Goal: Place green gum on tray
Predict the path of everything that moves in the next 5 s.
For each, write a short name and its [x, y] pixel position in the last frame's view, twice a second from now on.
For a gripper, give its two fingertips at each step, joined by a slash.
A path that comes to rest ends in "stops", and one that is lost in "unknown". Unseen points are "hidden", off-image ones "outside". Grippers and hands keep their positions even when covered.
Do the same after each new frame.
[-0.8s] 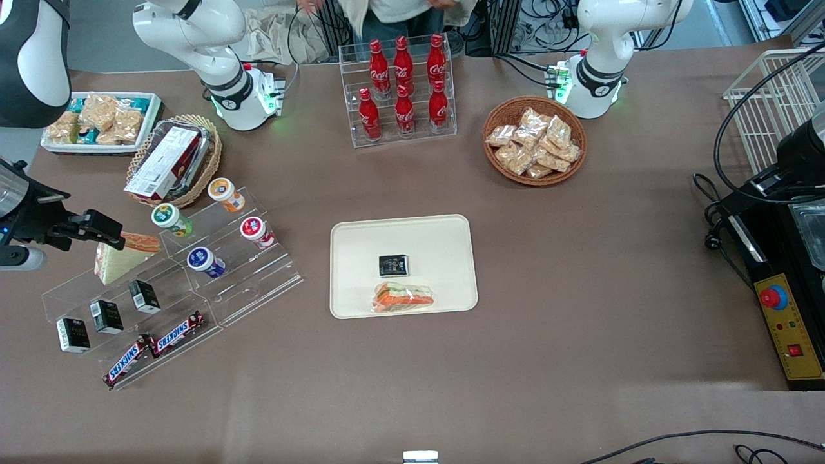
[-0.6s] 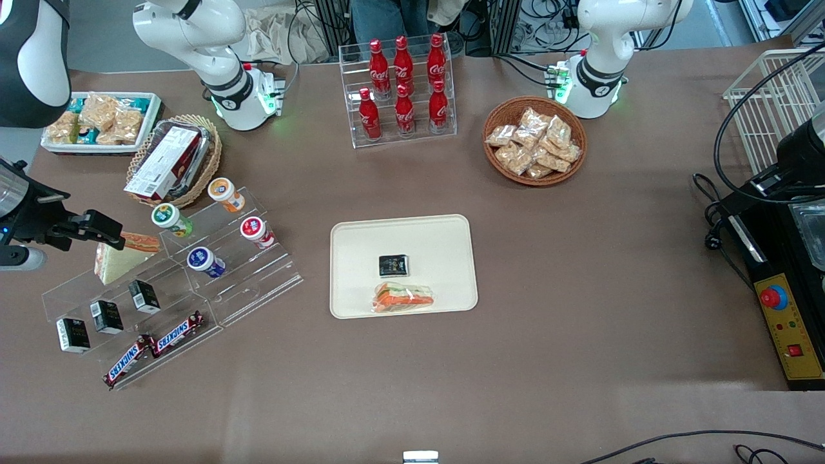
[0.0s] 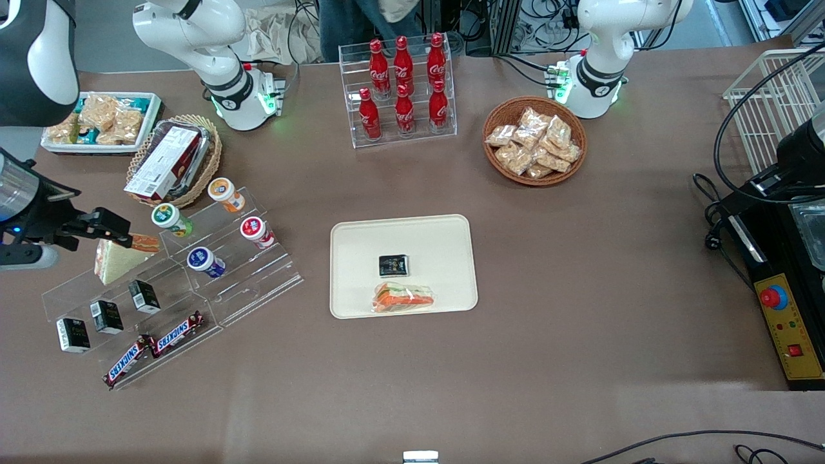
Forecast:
green gum bottle: [171, 219] [171, 219] [171, 219] [171, 219] [171, 219] [171, 219] [171, 219] [171, 219] [173, 219] [167, 221] [189, 217]
gripper: [81, 246]/[131, 243] [97, 236]/[145, 228] [112, 225]/[157, 214] [127, 221]/[169, 209] [136, 222]/[175, 209] [142, 222]/[179, 207] [147, 222]/[183, 207] [153, 224]/[186, 209] [161, 223]/[183, 212] [154, 226]/[176, 215] [161, 218]/[186, 207]

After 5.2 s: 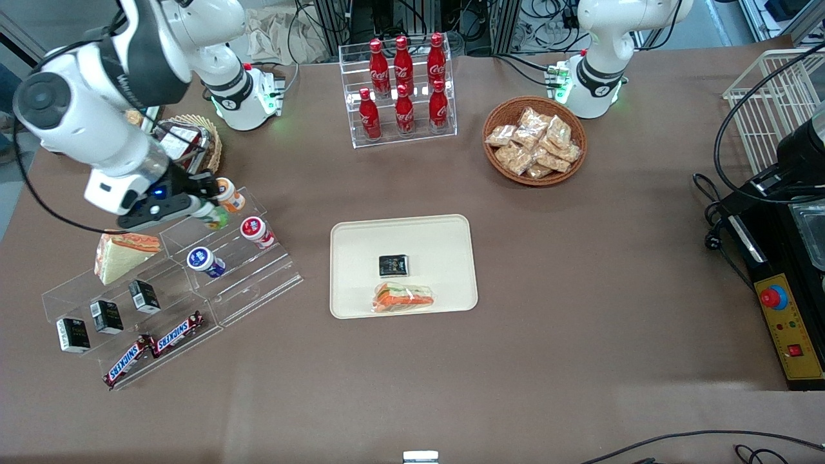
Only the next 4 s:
green gum bottle: [209, 213] [280, 219] [321, 245] [345, 245] stops
gripper: [194, 211]/[219, 203] [271, 214]/[295, 211] [310, 243]/[332, 241] [338, 245]/[359, 243] [341, 243]/[361, 242] [340, 243]/[361, 242] [330, 249]/[364, 246] [262, 244]/[305, 238] [146, 231]/[192, 223]

